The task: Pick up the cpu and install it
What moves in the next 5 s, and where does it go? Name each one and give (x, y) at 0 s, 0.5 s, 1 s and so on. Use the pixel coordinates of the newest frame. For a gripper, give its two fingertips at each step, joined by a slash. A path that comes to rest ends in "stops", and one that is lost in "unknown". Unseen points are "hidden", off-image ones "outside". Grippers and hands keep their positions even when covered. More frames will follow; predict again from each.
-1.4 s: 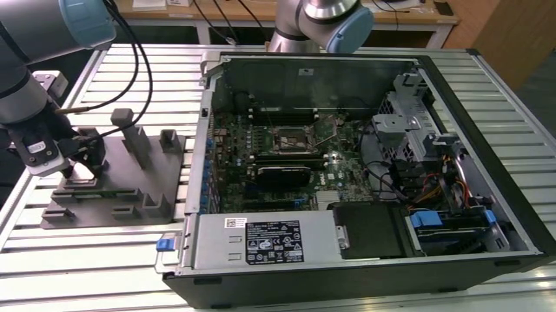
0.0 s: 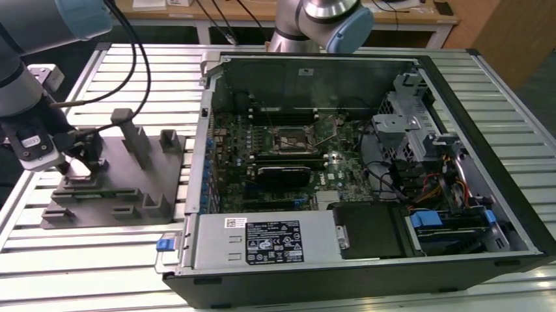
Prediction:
silver square CPU: (79, 170) (76, 167) (73, 163) (70, 160) (67, 156) (63, 151) (58, 147) (55, 143) (51, 139) (47, 134) (44, 130)
gripper: (100, 175)/(75, 176) (98, 173)/(74, 174) (96, 170)/(71, 171) (93, 166)/(68, 167) (90, 163)/(64, 164) (86, 158)/(60, 159) (83, 154)/(56, 155) (80, 150)/(52, 151) (77, 146)/(49, 147) (74, 143)/(46, 144) (71, 139)/(42, 140)

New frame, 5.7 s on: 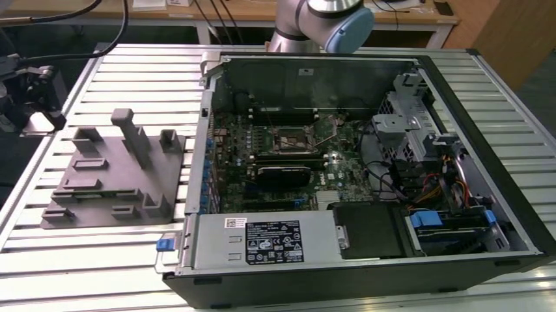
silver square CPU: (38, 124) (34, 119) (29, 114) (23, 108) (19, 102) (14, 96) (9, 89) (5, 83) (2, 76) (0, 70) (0, 68)
gripper: (66, 133)/(37, 134) (63, 129)/(32, 130) (59, 124)/(28, 125) (54, 119)/(23, 119) (50, 113)/(18, 114) (45, 107)/(12, 108) (41, 102)/(7, 102) (35, 95)/(1, 96) (30, 89)/outside (25, 82)/outside (24, 81)/outside

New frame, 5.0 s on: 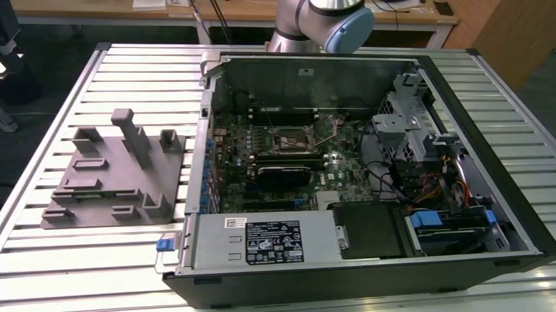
silver square CPU: (0, 68) (1, 66) (8, 66) (19, 66) (33, 66) (47, 65) (61, 65) (75, 65) (88, 65) (101, 64) (114, 64)
gripper: (24, 81)/outside (29, 80)/outside (40, 80)/(4, 81) (54, 80)/(18, 81) (67, 80)/(32, 80) (80, 80)/(44, 80) (93, 79)/(58, 80) (105, 79)/(70, 80) (118, 79)/(83, 80) (129, 79)/(95, 79) (141, 79)/(107, 79)

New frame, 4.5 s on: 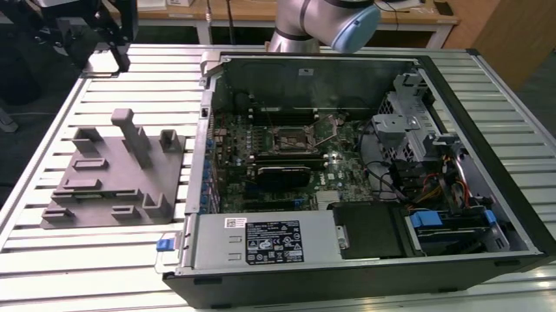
silver square CPU: (101, 64) (114, 64) (127, 64) (140, 64) (153, 64) (165, 64) (178, 63) (193, 63) (207, 63) (222, 63) (236, 62)
gripper: (129, 79)/(95, 79) (141, 79)/(107, 79) (154, 78)/(119, 79) (166, 78)/(132, 79) (178, 78)/(144, 79) (189, 78)/(156, 78) (202, 78)/(168, 78) (215, 77)/(182, 78) (228, 77)/(195, 78) (241, 77)/(208, 77) (254, 77)/(221, 77)

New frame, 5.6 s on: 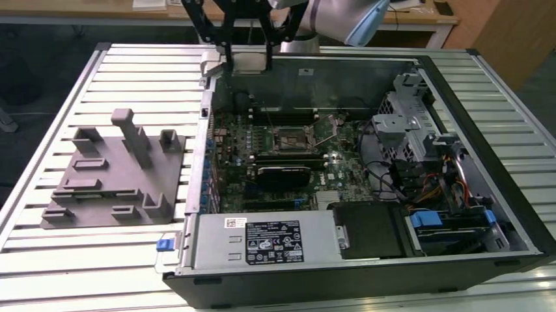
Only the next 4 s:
silver square CPU: (249, 62) (260, 62) (270, 62) (278, 62) (282, 65) (284, 71) (286, 76) (287, 81) (288, 85)
gripper: (268, 77)/(236, 77) (278, 76)/(246, 77) (285, 76)/(254, 77) (293, 76)/(262, 77) (297, 79)/(266, 80) (299, 84)/(269, 85) (300, 88)/(271, 89) (301, 93)/(272, 93) (301, 97)/(272, 97)

